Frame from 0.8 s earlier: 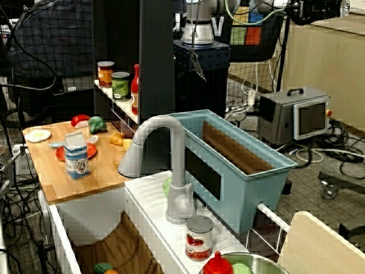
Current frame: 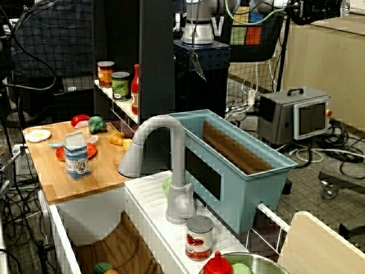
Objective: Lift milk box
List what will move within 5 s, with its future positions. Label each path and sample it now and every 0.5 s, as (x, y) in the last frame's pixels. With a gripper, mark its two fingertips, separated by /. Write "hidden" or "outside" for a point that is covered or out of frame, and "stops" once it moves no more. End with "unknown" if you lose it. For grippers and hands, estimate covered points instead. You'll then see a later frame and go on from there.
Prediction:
black robot gripper: outside (7, 104)/(20, 112) (17, 107)/(31, 114) (31, 107)/(46, 115) (46, 107)/(60, 115) (54, 109)/(70, 116) (57, 114)/(73, 120) (58, 121)/(75, 127) (62, 128)/(78, 135) (64, 135)/(80, 142) (63, 140)/(79, 148)

